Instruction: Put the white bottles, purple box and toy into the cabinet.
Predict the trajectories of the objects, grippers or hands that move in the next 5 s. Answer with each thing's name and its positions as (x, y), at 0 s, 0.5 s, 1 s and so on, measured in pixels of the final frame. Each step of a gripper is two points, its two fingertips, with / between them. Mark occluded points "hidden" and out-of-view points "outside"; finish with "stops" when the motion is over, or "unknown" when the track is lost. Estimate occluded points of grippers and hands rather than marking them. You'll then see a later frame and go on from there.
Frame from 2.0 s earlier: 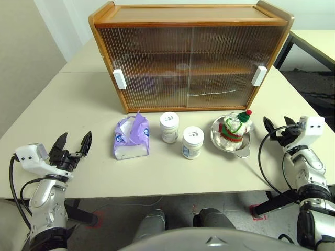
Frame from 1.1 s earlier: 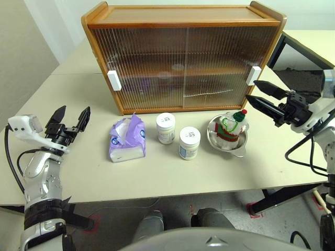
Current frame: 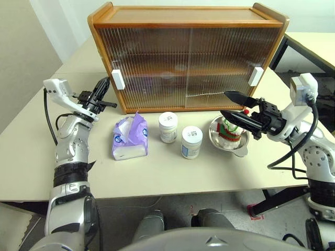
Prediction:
ribbed glass sliding door: (150, 67) (152, 67) (172, 67) (193, 67) (204, 66) (212, 65) (214, 66) (217, 66) stops
left gripper: (107, 77)/(109, 78) (111, 75)/(114, 76) (133, 79)/(136, 81) (155, 80)/(157, 82) (163, 76)/(164, 78) (167, 71)/(169, 73) (146, 88)/(153, 92) (127, 114)/(140, 121) (111, 136)/(129, 145) (113, 142)/(128, 147) (119, 137)/(123, 138)
right gripper: (220, 110)/(224, 92) (219, 110)/(224, 93) (220, 107)/(225, 91) (221, 106)/(226, 89) (222, 105)/(227, 89) (224, 105)/(229, 89) (223, 105)/(227, 88) (222, 104)/(225, 88) stops

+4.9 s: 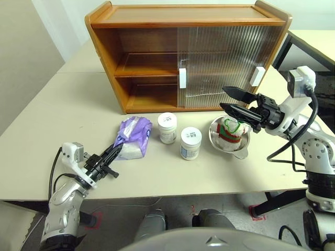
purple tissue pack: (133, 138) (136, 112) (133, 69) (143, 53) (144, 55) (145, 58) (146, 58) (146, 57) (144, 52) stops
left gripper: (118, 142)/(123, 143) (121, 116)/(125, 118) (116, 73)/(120, 75) (129, 54)/(132, 55) (131, 54)/(137, 56) (128, 52)/(146, 56) (126, 55)/(143, 60) (144, 66)/(149, 67) (145, 64)/(148, 64) (143, 62)/(146, 63) (140, 65)/(152, 68)

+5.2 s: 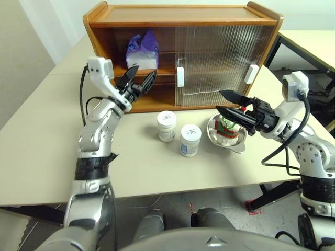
ribbed glass sliding door: (214, 65) (211, 65) (209, 64) (208, 64) (207, 64) (207, 64) (209, 64) (209, 65) (208, 65) (206, 65) (203, 64)
ribbed glass sliding door: (220, 65) (217, 64) (216, 64) (214, 64) (213, 64) (213, 64) (215, 64) (214, 64) (213, 64) (211, 64) (208, 64)
purple tissue pack: (142, 52) (139, 52) (137, 53) (136, 53) (135, 53) (135, 53) (137, 53) (138, 54) (138, 54) (136, 54) (132, 55)
white bottle: (166, 126) (165, 127) (164, 127) (163, 127) (162, 127) (156, 117) (144, 96) (142, 97) (143, 93) stops
left gripper: (139, 66)/(156, 71) (140, 90)/(158, 101) (147, 110)/(162, 123) (153, 123)/(166, 136) (158, 124)/(169, 135) (152, 115)/(165, 124) (139, 96)/(154, 101) (137, 97)/(151, 101) (136, 95)/(151, 98) (135, 94)/(152, 96) (131, 92)/(154, 94)

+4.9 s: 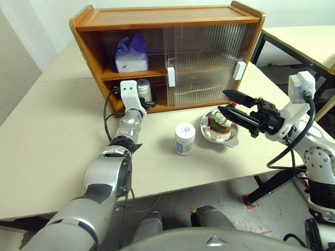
purple tissue pack: (132, 55) (131, 54) (134, 54) (135, 53) (134, 53) (131, 54) (124, 56) (129, 54) (135, 53) (132, 54) (127, 55)
white bottle: (144, 92) (143, 92) (145, 92) (146, 92) (147, 91) (153, 90) (154, 90) (159, 89) (164, 88) (162, 88) (158, 89)
left gripper: (132, 92)/(154, 95) (130, 92)/(151, 93) (132, 95)/(143, 96) (132, 96)/(136, 97) (135, 94)/(138, 94) (143, 92)/(146, 92) (143, 92)/(146, 93) (141, 102)/(155, 109) (156, 124)/(166, 139) (176, 133)/(183, 154) (180, 132)/(188, 150)

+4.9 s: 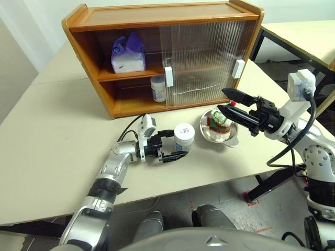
ribbed glass sliding door: (200, 63) (196, 62) (201, 63) (203, 63) (204, 63) (204, 63) (204, 63) (204, 63) (207, 63) (208, 63) (205, 63)
ribbed glass sliding door: (207, 62) (202, 62) (206, 62) (209, 62) (210, 62) (210, 62) (210, 62) (210, 62) (212, 63) (213, 63) (210, 63)
purple tissue pack: (128, 54) (124, 56) (128, 55) (131, 54) (132, 54) (133, 54) (133, 54) (133, 54) (136, 54) (138, 54) (134, 54)
white bottle: (159, 89) (155, 89) (158, 89) (160, 88) (162, 88) (162, 88) (162, 88) (162, 88) (164, 88) (165, 88) (163, 88)
white bottle with blue label: (184, 139) (177, 132) (153, 108) (142, 99) (136, 95) (134, 93) (136, 93) (139, 93) (142, 92) (143, 92) (140, 93)
left gripper: (181, 133)/(188, 152) (175, 130)/(185, 142) (149, 108)/(163, 114) (137, 100)/(152, 104) (130, 98)/(145, 100) (127, 97)/(143, 99) (128, 97)/(146, 99) (129, 97)/(149, 100) (163, 99)/(175, 103) (194, 89)/(198, 92) (186, 79)/(189, 79)

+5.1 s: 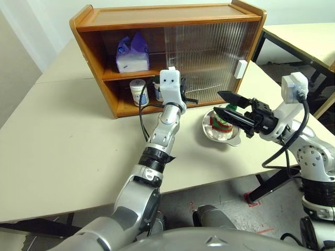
ribbed glass sliding door: (204, 63) (192, 64) (157, 68) (142, 69) stops
ribbed glass sliding door: (209, 63) (208, 62) (210, 62) (213, 63) (217, 63) (216, 63) (215, 63) (215, 63) (217, 63) (216, 63) (200, 64)
purple tissue pack: (132, 54) (131, 54) (133, 54) (136, 54) (141, 53) stops
white bottle: (162, 88) (160, 88) (162, 88) (164, 88) (169, 87) stops
white bottle with blue label: (139, 93) (138, 93) (140, 93) (142, 92) (147, 92) stops
left gripper: (182, 77)/(185, 78) (166, 73)/(169, 73) (133, 77)/(136, 77) (116, 80)/(120, 80) (143, 80)/(150, 83) (166, 83)/(185, 95) (150, 76)/(167, 91) (144, 74)/(162, 89) stops
right gripper: (213, 108)/(217, 92) (213, 108)/(217, 93) (213, 108)/(217, 92) (212, 107)/(215, 91) (211, 107)/(214, 91) (216, 102)/(220, 87) (234, 82)/(247, 75) (249, 80)/(256, 79) (255, 73)/(258, 72) (251, 72)/(253, 71) (237, 70)/(239, 68)

